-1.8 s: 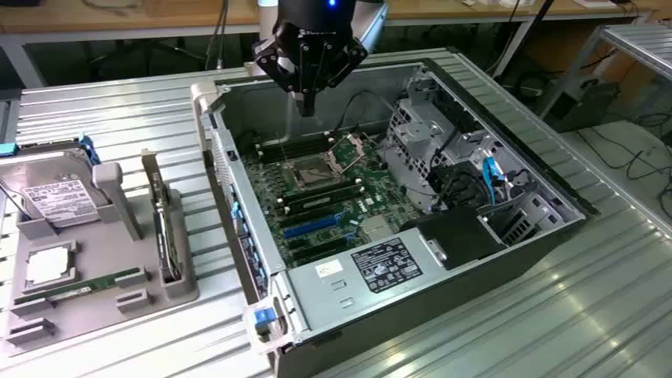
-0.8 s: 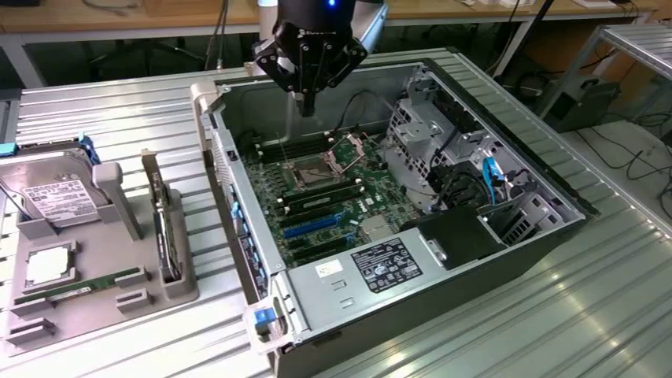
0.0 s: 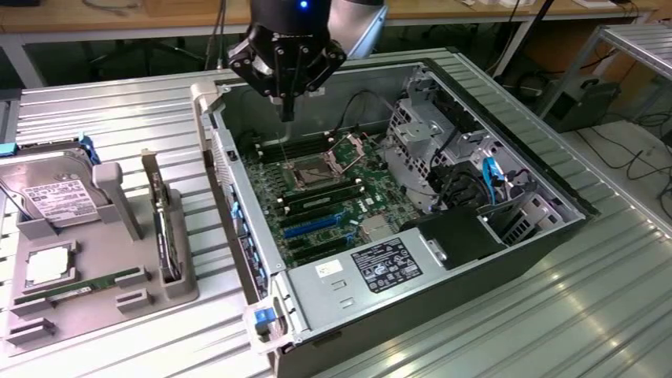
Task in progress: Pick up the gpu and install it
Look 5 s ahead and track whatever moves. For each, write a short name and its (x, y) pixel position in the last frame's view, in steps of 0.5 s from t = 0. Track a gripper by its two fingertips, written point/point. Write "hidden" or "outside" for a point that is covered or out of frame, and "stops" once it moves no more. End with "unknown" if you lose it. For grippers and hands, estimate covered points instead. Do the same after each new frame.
gripper: (283, 118)/(282, 118) (259, 125)/(259, 125) (239, 133)/(238, 133) (218, 143)/(218, 143) (198, 153)/(197, 153) (178, 162)/(177, 162) (155, 172)/(155, 172) (150, 175)/(149, 175) stops

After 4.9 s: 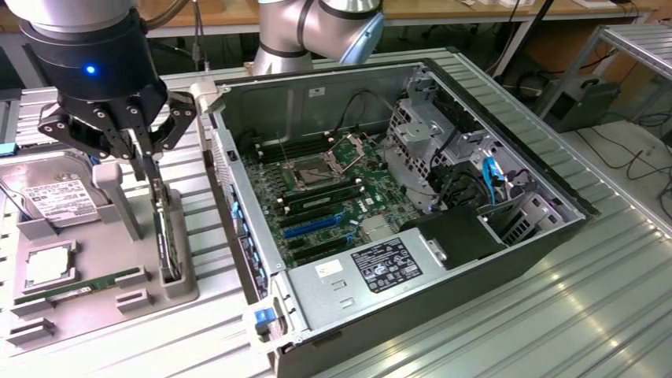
gripper: (150, 175)/(149, 175) (162, 173)/(137, 177) (161, 178)/(136, 182) (159, 184)/(134, 188) (161, 193)/(137, 197) (163, 198)/(139, 202) (163, 203)/(140, 207) (165, 207)/(142, 212) (166, 212)/(144, 217) (168, 217)/(146, 221) (170, 221)/(149, 225)

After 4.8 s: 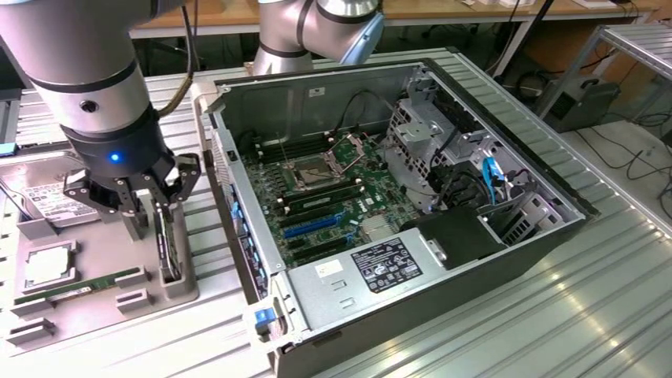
gripper: (169, 219)/(148, 224) (172, 223)/(150, 228) (174, 228)/(153, 232) (175, 229)/(154, 233) (174, 231)/(153, 234) (174, 231)/(153, 235) (170, 232)/(157, 234) stops

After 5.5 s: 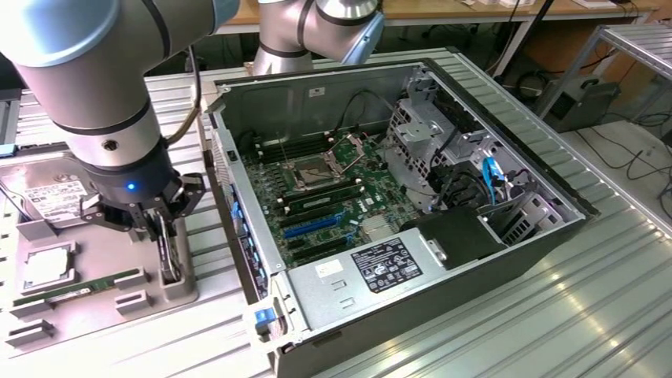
graphics card: (163, 226) (163, 225) (163, 223) (161, 217) (158, 209) (153, 198) (157, 186) (163, 173) (168, 161) (174, 149) (183, 138)
gripper: (171, 235)/(158, 239) (172, 234)/(159, 237) (171, 229)/(158, 233) (168, 221)/(155, 224) (165, 211)/(151, 214) (162, 198)/(147, 202) (160, 183)/(145, 187) (162, 169)/(146, 173) (167, 157)/(150, 160) (176, 144)/(158, 147) (193, 129)/(175, 132)

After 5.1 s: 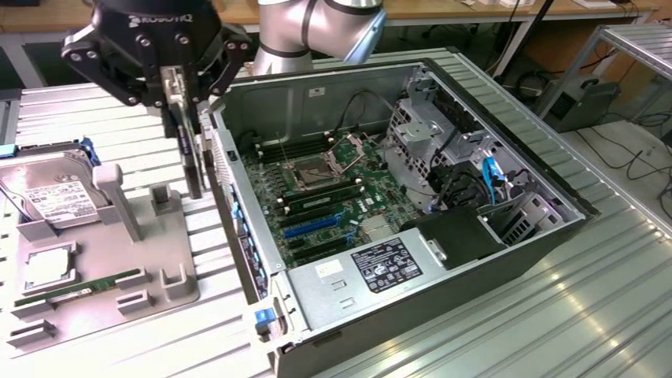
graphics card: (186, 136) (211, 132) (235, 130) (259, 129) (282, 130) (304, 130) (327, 131) (339, 132) (343, 133) (347, 134) (351, 135)
gripper: (197, 128)/(179, 131) (218, 125)/(201, 128) (243, 122)/(227, 124) (264, 118)/(248, 120) (286, 117)/(271, 119) (312, 120)/(298, 122) (336, 125)/(324, 126) (355, 129)/(343, 130) (361, 132)/(350, 133) stops

